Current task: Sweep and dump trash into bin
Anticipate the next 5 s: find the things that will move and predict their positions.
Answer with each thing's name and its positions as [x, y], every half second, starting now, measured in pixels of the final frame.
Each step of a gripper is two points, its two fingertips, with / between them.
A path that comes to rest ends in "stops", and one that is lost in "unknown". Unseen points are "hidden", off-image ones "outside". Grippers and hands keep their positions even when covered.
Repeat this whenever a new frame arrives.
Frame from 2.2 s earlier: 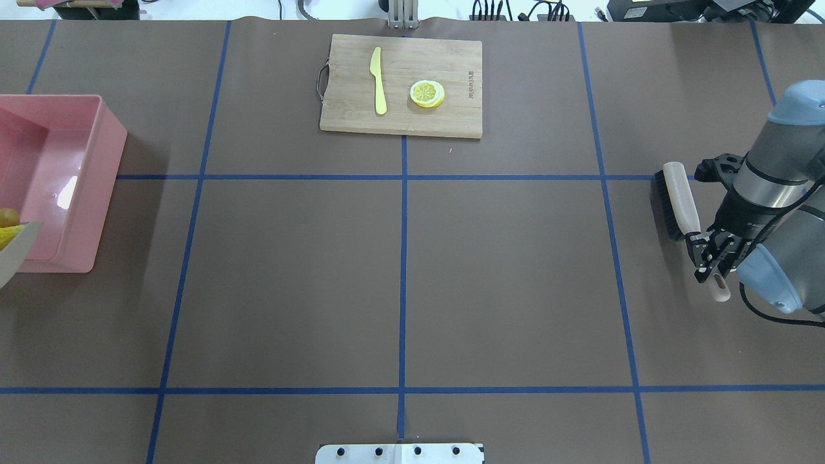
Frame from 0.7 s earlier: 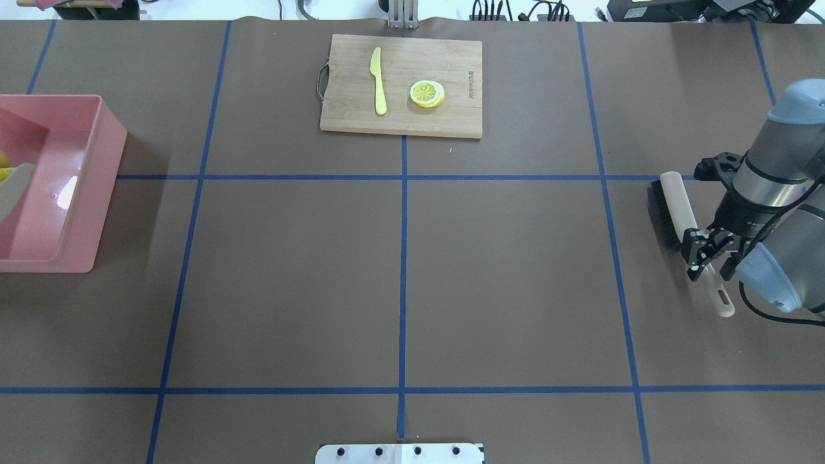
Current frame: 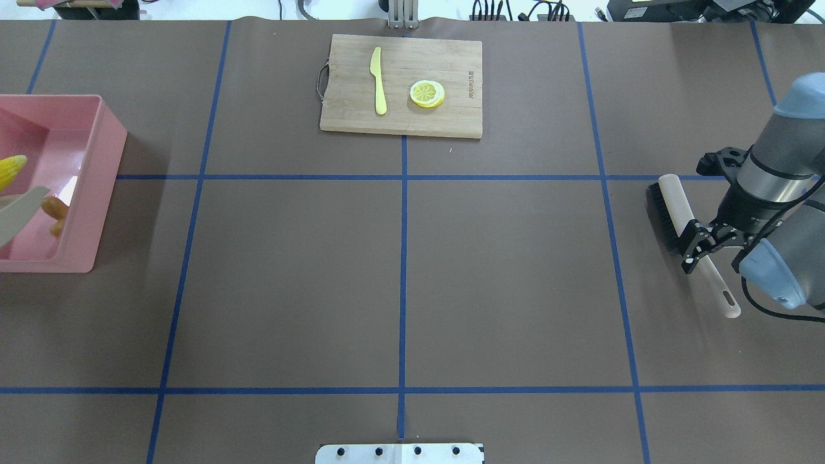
white dustpan: [14, 213] [14, 199] [17, 203] [16, 196] [18, 170] [24, 122] [29, 74] [46, 96] [87, 145] [161, 199] [210, 237]
yellow corn cob: [6, 171] [64, 143] [58, 134] [56, 134] [55, 134] [55, 134] [55, 134] hidden hidden [55, 134] [55, 134]
robot's left gripper: outside outside outside outside outside outside outside outside [7, 248]/[7, 248] [75, 270]/[75, 271] [120, 270]/[120, 270]
robot's right gripper: [690, 263]/[741, 263] [744, 216]/[797, 213] outside outside outside outside outside stops

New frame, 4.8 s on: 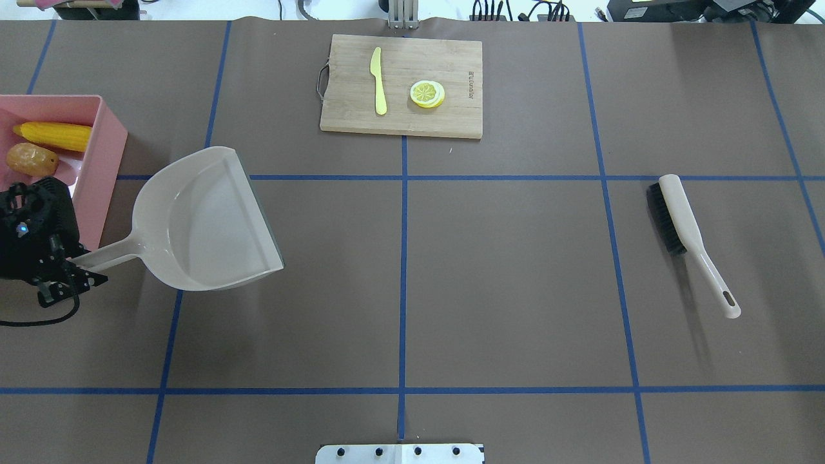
white dustpan: [196, 223] [220, 248] [225, 258] [239, 262] stops
robot's left gripper: [103, 273]/[103, 274] [128, 266]/[128, 267] [148, 266]/[147, 267] [159, 267]/[159, 269] [163, 248]/[153, 288] [153, 224]/[146, 275] [100, 169]/[126, 208] outside outside outside outside

